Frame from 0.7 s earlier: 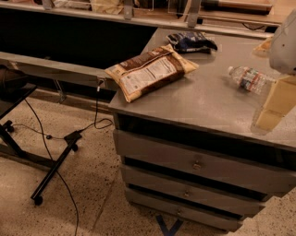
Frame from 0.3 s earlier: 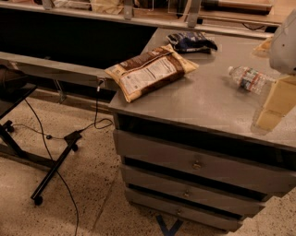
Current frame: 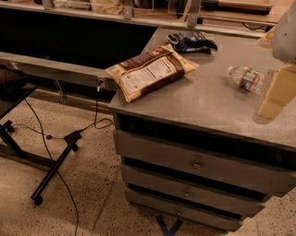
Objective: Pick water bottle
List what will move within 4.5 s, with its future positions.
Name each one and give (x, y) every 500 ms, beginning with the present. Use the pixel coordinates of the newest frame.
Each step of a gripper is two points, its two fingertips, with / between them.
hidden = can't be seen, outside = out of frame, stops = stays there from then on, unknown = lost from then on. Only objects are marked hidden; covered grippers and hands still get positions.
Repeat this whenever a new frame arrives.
clear plastic water bottle: (261, 85) (261, 85) (261, 85) (261, 85) (261, 85) (261, 85) (261, 85) (262, 83) (260, 79) (258, 76)
robot gripper: (261, 120)/(258, 43) (266, 95)/(268, 32) (266, 87)/(272, 36) (263, 87)/(272, 46) (261, 86)/(272, 56) (253, 90)/(266, 63) (245, 94)/(260, 70) (247, 90)/(256, 74) (244, 85)/(252, 72) (242, 83)/(250, 69)

